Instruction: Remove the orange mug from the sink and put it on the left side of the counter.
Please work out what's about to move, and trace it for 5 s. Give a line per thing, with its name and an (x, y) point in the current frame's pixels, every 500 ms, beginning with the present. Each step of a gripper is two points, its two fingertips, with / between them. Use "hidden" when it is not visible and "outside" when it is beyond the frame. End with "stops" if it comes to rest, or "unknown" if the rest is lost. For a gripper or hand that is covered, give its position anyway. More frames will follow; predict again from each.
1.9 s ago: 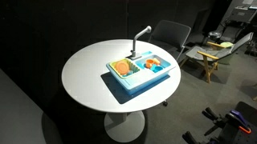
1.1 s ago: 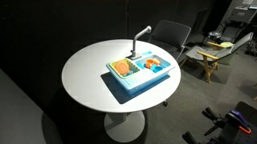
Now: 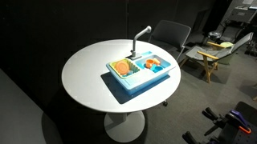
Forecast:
gripper: outside outside outside outside outside outside outside outside (238, 19)/(231, 30) (216, 20)/(213, 29) (201, 25)/(197, 31)

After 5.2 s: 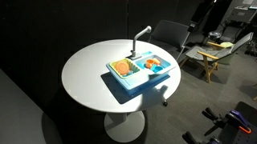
gripper: (197, 26)/(190, 32) (190, 31)/(181, 35) (187, 31)/(178, 35) (184, 32)/(174, 37) (180, 36)/(172, 41) (178, 42)/(170, 48) (173, 45)/(166, 52) (169, 43)/(160, 48) (163, 47)/(152, 51) (167, 51)/(155, 55) (167, 52)/(155, 55)

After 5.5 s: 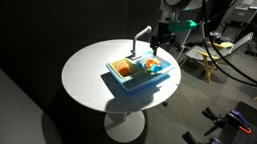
gripper: (167, 52)/(155, 55) (165, 53)/(153, 56) (160, 54)/(149, 58) (157, 54)/(147, 58) (155, 55)/(147, 59) (154, 57)/(146, 62) (153, 60)/(145, 65) (151, 60)/(144, 65) (150, 61)/(143, 66) (148, 64)/(143, 67) (145, 65)/(145, 65)

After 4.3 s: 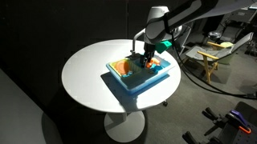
orange mug: (148, 64) (147, 64) (147, 64) (146, 63) (147, 62) (150, 60) (152, 59) (154, 58) (155, 59) (155, 64) (152, 67)
gripper: (149, 63)/(143, 67) (146, 65)/(145, 66) (145, 64)/(145, 65) (144, 64)/(144, 64) (145, 63)/(144, 63) (148, 61)/(147, 61) (150, 60)/(150, 60) (152, 58)/(151, 58) (153, 59)/(153, 60) (153, 66)/(152, 67) (151, 69)/(150, 70)

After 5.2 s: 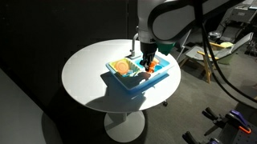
orange mug: (151, 67) (147, 69) (143, 71) (140, 72) stops
gripper: (149, 69)/(148, 70) (142, 69)/(142, 70) (138, 71)/(137, 72) (138, 71)/(136, 73) (141, 67)/(134, 75) (141, 65)/(133, 74) (143, 61)/(133, 70) (150, 56)/(137, 64) (157, 53)/(144, 59) (165, 49)/(150, 54) (175, 43)/(160, 47)

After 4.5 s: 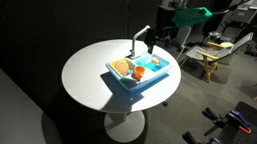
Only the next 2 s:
gripper: (165, 48)/(151, 53) (175, 43)/(160, 46) (180, 42)/(165, 45) stops

